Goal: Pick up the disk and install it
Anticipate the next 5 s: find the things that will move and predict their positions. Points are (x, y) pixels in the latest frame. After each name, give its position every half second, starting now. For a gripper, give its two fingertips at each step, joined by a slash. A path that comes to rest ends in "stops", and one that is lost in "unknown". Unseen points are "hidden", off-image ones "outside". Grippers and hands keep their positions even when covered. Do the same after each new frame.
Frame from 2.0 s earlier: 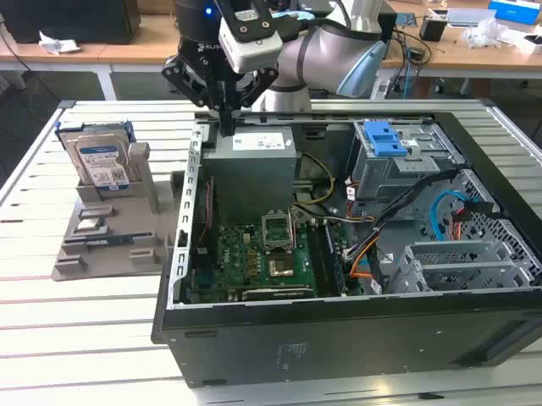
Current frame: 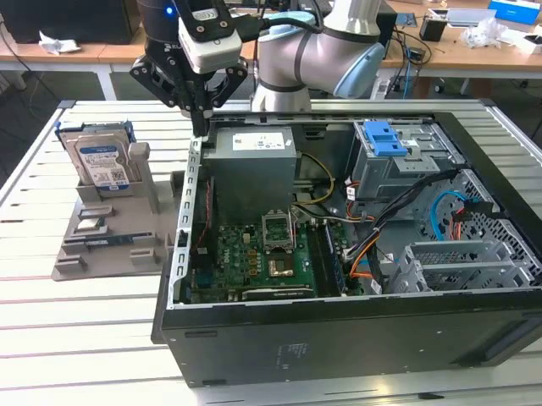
black two-finger gripper: (198, 136)/(203, 135) (192, 136)/(197, 135) (186, 136)/(191, 135) (181, 136)/(186, 135) (176, 136)/(181, 135) (170, 137)/(175, 136) (164, 137)/(169, 136) (158, 137)/(163, 136) (152, 137)/(157, 136) (147, 137)/(152, 136) (142, 137)/(147, 136)

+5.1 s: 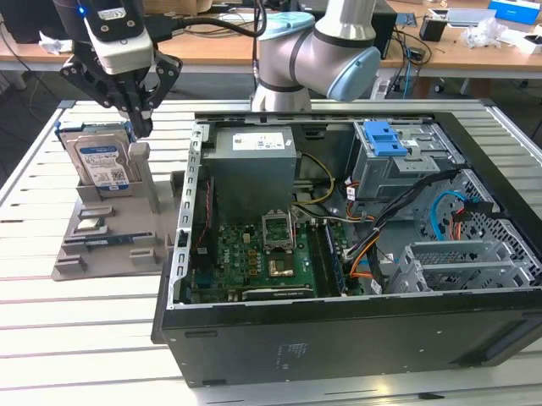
black two-finger gripper: (141, 137)/(146, 136) (135, 137)/(140, 136) (129, 137)/(134, 136) (124, 137)/(129, 136) (119, 137)/(124, 136) (114, 138)/(119, 137) (108, 138)/(113, 137) (101, 138)/(106, 137) (88, 136)/(93, 135) (79, 135)/(84, 134) (72, 135)/(77, 134)

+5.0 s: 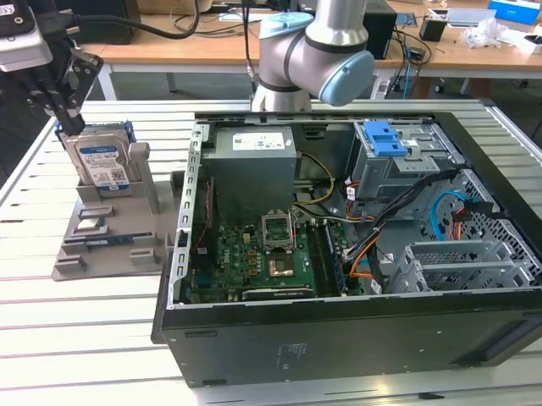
black two-finger gripper: (72, 135)/(77, 134) (65, 135)/(71, 134) (59, 135)/(64, 134) (54, 134)/(59, 134) (51, 133)/(56, 132) (49, 129)/(54, 129) (50, 127)/(55, 126) (52, 125)/(56, 125) (52, 123)/(56, 122) stops

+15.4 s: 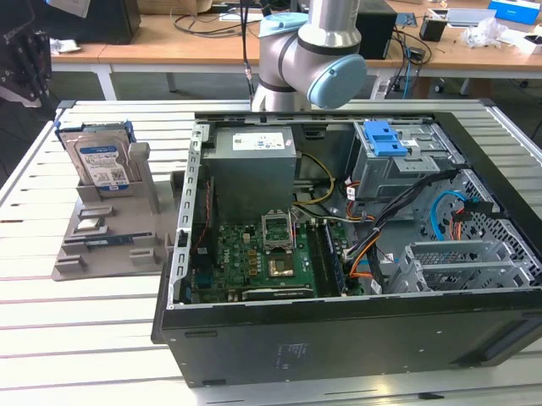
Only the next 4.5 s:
black two-finger gripper: (49, 121)/(52, 118) (49, 121)/(51, 118) (49, 121)/(51, 118) (49, 121)/(51, 118) (47, 125)/(53, 113) (45, 128)/(55, 110) (44, 129)/(56, 108) (46, 126)/(58, 105) (50, 121)/(61, 101) (53, 117)/(64, 97)

